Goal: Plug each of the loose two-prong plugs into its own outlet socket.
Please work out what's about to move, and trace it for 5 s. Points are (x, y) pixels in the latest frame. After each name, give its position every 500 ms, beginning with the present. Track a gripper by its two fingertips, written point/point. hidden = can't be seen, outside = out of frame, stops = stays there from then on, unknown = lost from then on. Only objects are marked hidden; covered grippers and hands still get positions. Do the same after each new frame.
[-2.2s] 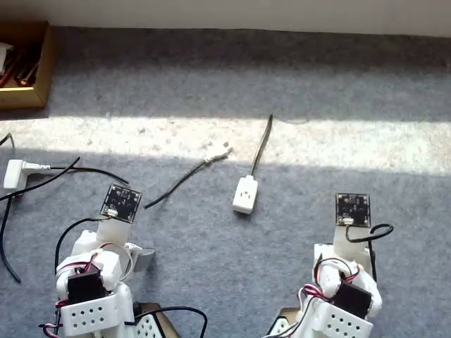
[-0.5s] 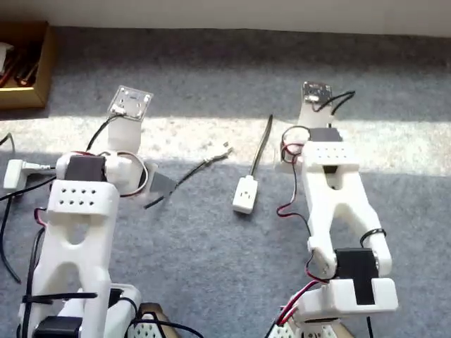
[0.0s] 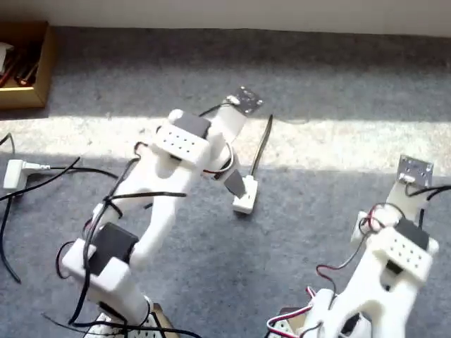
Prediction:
white outlet socket with black cord: (249, 180) (249, 180) (249, 180) (230, 166) (210, 151) (207, 169) (208, 196) (208, 223) (209, 229) (210, 224) (211, 214)
left gripper: (210, 168)/(244, 197) (225, 185)/(250, 215) (234, 195)/(266, 234) (212, 176)/(235, 203) (190, 157)/(204, 173) (183, 170)/(193, 187) (181, 192)/(186, 213) (179, 213)/(180, 239) (177, 213)/(179, 240) (177, 201)/(185, 230) (154, 169)/(181, 190)
right gripper: (379, 224)/(388, 228) (365, 255)/(373, 258) (379, 277)/(387, 282) (378, 275)/(386, 280) (378, 274)/(386, 279) (378, 274)/(385, 279) (377, 273)/(385, 278) (377, 273)/(385, 278) (375, 271)/(382, 276) (373, 270)/(381, 274) (367, 262)/(375, 266)

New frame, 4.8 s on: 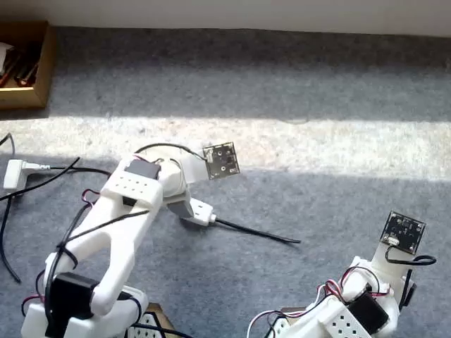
white outlet socket with black cord: (213, 218) (209, 208) stops
white two-prong plug with black cord: hidden (200, 166) (200, 166) (200, 166) (190, 158) hidden hidden hidden hidden (297, 218) (297, 218)
left gripper: (178, 189)/(192, 217) (118, 139)/(164, 149) (155, 146)/(195, 168) (197, 142)/(221, 163) (204, 145)/(210, 154) (231, 167)/(235, 177) (258, 190)/(260, 199) (304, 206)/(305, 217) (317, 209)/(319, 243) (295, 173)/(308, 213) (195, 197)/(225, 216)
right gripper: (373, 270)/(381, 274) (358, 251)/(366, 254) (358, 244)/(366, 247) (358, 244)/(366, 247) (358, 244)/(366, 247) (369, 255)/(377, 259) (380, 266)/(388, 271) (392, 288)/(399, 294) (392, 289)/(399, 295) (386, 273)/(395, 278) (353, 242)/(375, 242)

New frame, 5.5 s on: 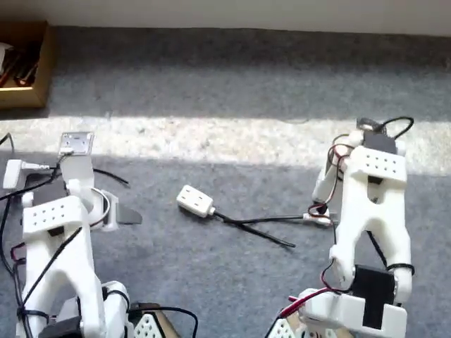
left gripper: (95, 222)/(142, 219) (98, 223)/(147, 225) (100, 218)/(148, 220) (101, 220)/(149, 222) stops
right gripper: (319, 212)/(354, 206) (301, 225)/(319, 198) (312, 237)/(326, 209) (314, 245)/(326, 211) (315, 247)/(326, 212) (315, 242)/(326, 211) (316, 239)/(325, 211) (320, 231)/(327, 210) (324, 223)/(328, 209) (325, 219)/(328, 207) (325, 218)/(328, 207)

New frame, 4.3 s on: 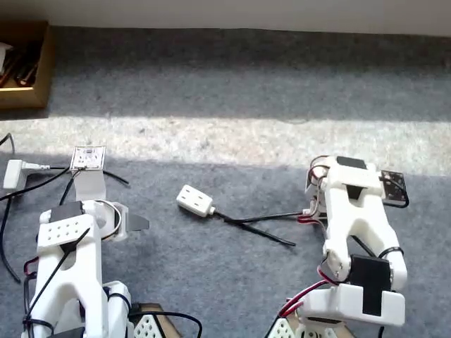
white two-prong plug with black cord: (299, 214) (300, 213) (301, 212) (302, 211) (299, 217) (296, 224) (272, 223) (237, 214) (230, 223) (234, 228) (241, 229)
left gripper: (101, 220)/(149, 224) (101, 221)/(149, 224) (101, 221)/(149, 225) (101, 221)/(149, 225) (101, 221)/(149, 225) (101, 221)/(149, 225) (111, 195)/(170, 202) (103, 154)/(185, 163) (124, 181)/(196, 199) (126, 193)/(195, 208) (128, 196)/(197, 211)
right gripper: (325, 219)/(328, 208) (325, 218)/(328, 207) (325, 218)/(328, 206) (325, 217)/(328, 206) (301, 211)/(308, 202) (276, 204)/(288, 199) (241, 215)/(249, 204) (209, 204)/(216, 194) (199, 213)/(207, 202) (203, 217)/(211, 205) (209, 219)/(218, 206)

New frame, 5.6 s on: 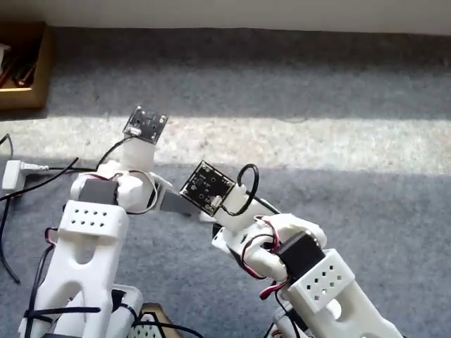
white two-prong plug with black cord: (242, 230) (242, 230) (239, 213) (229, 200) (215, 193) (200, 179) (179, 176) (218, 214) hidden hidden (280, 275)
left gripper: (135, 194)/(201, 212) (129, 190)/(199, 204) (101, 208)/(175, 205) (101, 208)/(175, 204) (101, 208)/(175, 204) (82, 211)/(135, 189) (82, 211)/(135, 188) (82, 211)/(135, 188) (93, 208)/(148, 195) (99, 207)/(155, 199) (99, 207)/(155, 200)
right gripper: (214, 223)/(222, 211) (214, 220)/(222, 208) (212, 206)/(219, 196) (203, 201)/(210, 192) (202, 185)/(213, 179) (199, 171)/(211, 170) (181, 165)/(192, 163) (208, 208)/(218, 202) (239, 249)/(246, 241) (260, 276)/(266, 265) (265, 279)/(268, 268)

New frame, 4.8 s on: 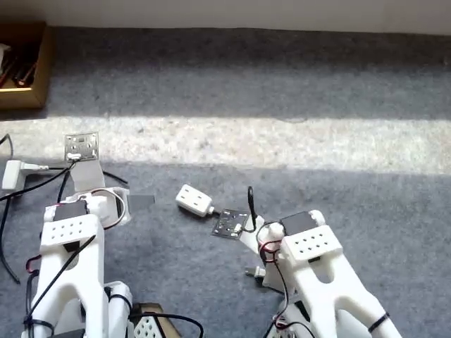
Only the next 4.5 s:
white two-prong plug with black cord: (280, 275) (280, 275) (280, 275) (280, 275) (252, 219) (191, 203) (203, 201) (216, 200) (218, 201) (206, 206)
left gripper: (99, 207)/(155, 199) (99, 207)/(155, 200) (99, 207)/(155, 200) (99, 207)/(155, 200) (82, 168)/(149, 155) (92, 159)/(159, 177) (96, 158)/(163, 174) (100, 157)/(167, 170) (107, 155)/(174, 170) (115, 162)/(180, 178)
right gripper: (265, 279)/(268, 268) (265, 279)/(268, 268) (264, 278)/(266, 267) (264, 277)/(266, 266) (228, 214)/(234, 201) (163, 196)/(171, 184) (175, 194)/(183, 182) (187, 191)/(196, 180) (190, 193)/(199, 182) (183, 199)/(191, 188)

